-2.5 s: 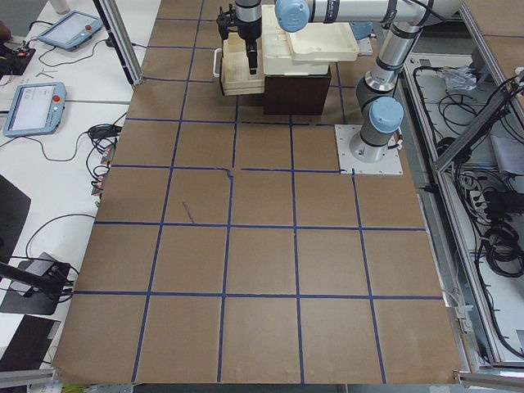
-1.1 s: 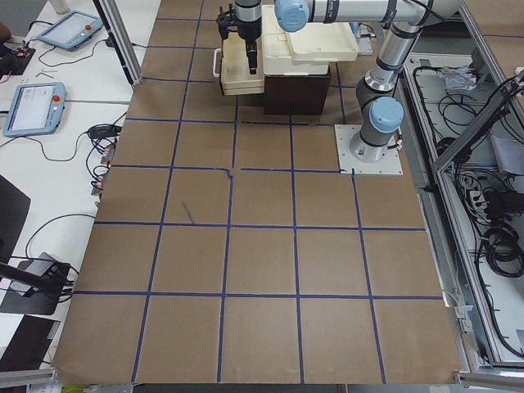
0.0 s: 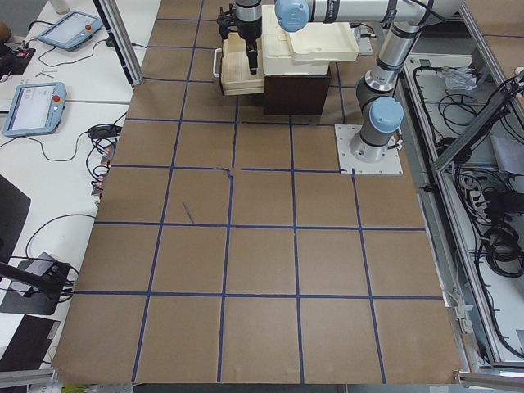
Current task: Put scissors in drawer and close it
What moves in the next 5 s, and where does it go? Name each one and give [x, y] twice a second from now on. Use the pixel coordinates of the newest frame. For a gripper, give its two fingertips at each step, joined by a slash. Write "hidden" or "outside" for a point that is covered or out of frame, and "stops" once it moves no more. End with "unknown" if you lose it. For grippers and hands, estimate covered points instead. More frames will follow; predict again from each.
orange-handled scissors: hidden hidden hidden hidden hidden hidden hidden [233, 27] [235, 50] [236, 55] [237, 61]
robot's right gripper: outside [246, 5]/[231, 3] [246, 8]/[232, 6] [244, 8]/[234, 7] [238, 4]/[234, 3] outside [226, 7]/[220, 5] [232, 31]/[226, 29] [238, 47]/[232, 47] [238, 54]/[232, 53] [240, 60]/[234, 59]

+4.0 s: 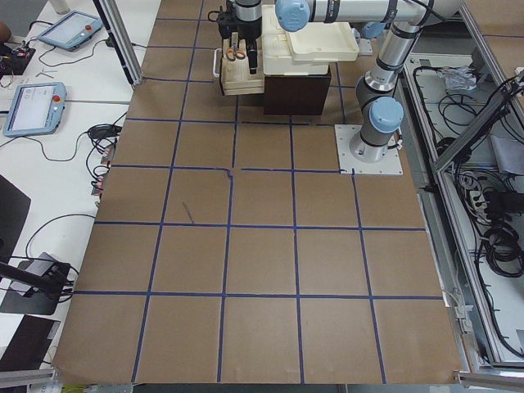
orange-handled scissors: [235, 50] [236, 55] [237, 60] [238, 65] stops
robot's right gripper: [238, 47]/[232, 46] [238, 53]/[232, 53] [240, 60]/[234, 59] [241, 63]/[235, 62] [242, 64]/[235, 63] [243, 52]/[224, 49] [241, 16]/[224, 8] outside outside outside outside

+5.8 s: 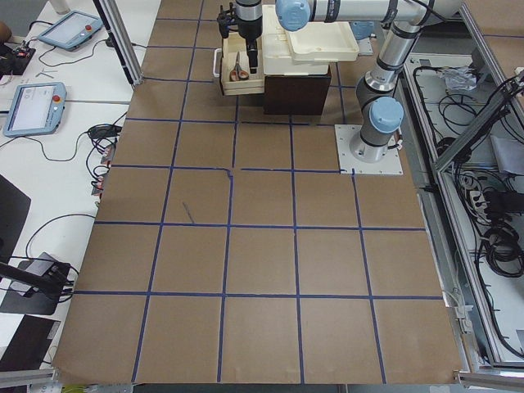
orange-handled scissors: [238, 70] [238, 70] [238, 70] [238, 70] [238, 70] [238, 70] hidden hidden hidden hidden [249, 70]
robot's left gripper: [253, 73]/[251, 56] [253, 74]/[251, 56] [254, 74]/[251, 57] [250, 74]/[248, 57] [235, 72]/[233, 54] [203, 86]/[203, 67] [194, 97]/[194, 78] [205, 100]/[204, 81] [217, 100]/[215, 81] [225, 96]/[222, 77] [235, 97]/[232, 79]

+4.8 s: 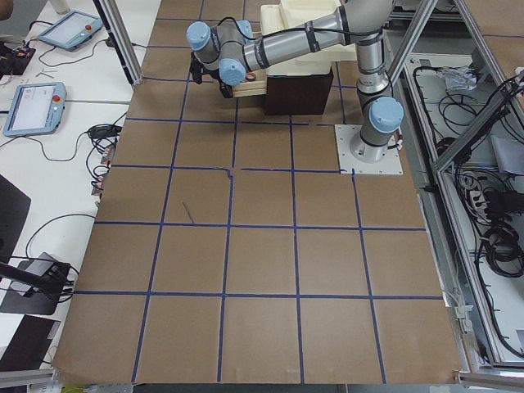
orange-handled scissors: [246, 70] [252, 70] [258, 70] hidden hidden hidden hidden hidden hidden hidden hidden
wooden drawer with white handle: [250, 66] [257, 66] [264, 66] [269, 65] [274, 65] [278, 65] stops
robot's left gripper: [231, 96]/[227, 78] [242, 96]/[238, 79] [251, 95]/[246, 77] [255, 94]/[249, 77] [261, 92]/[255, 76] [264, 92]/[258, 76] [267, 93]/[260, 76] [268, 91]/[262, 75] [262, 89]/[256, 72] [243, 86]/[242, 68] [240, 76]/[240, 59]

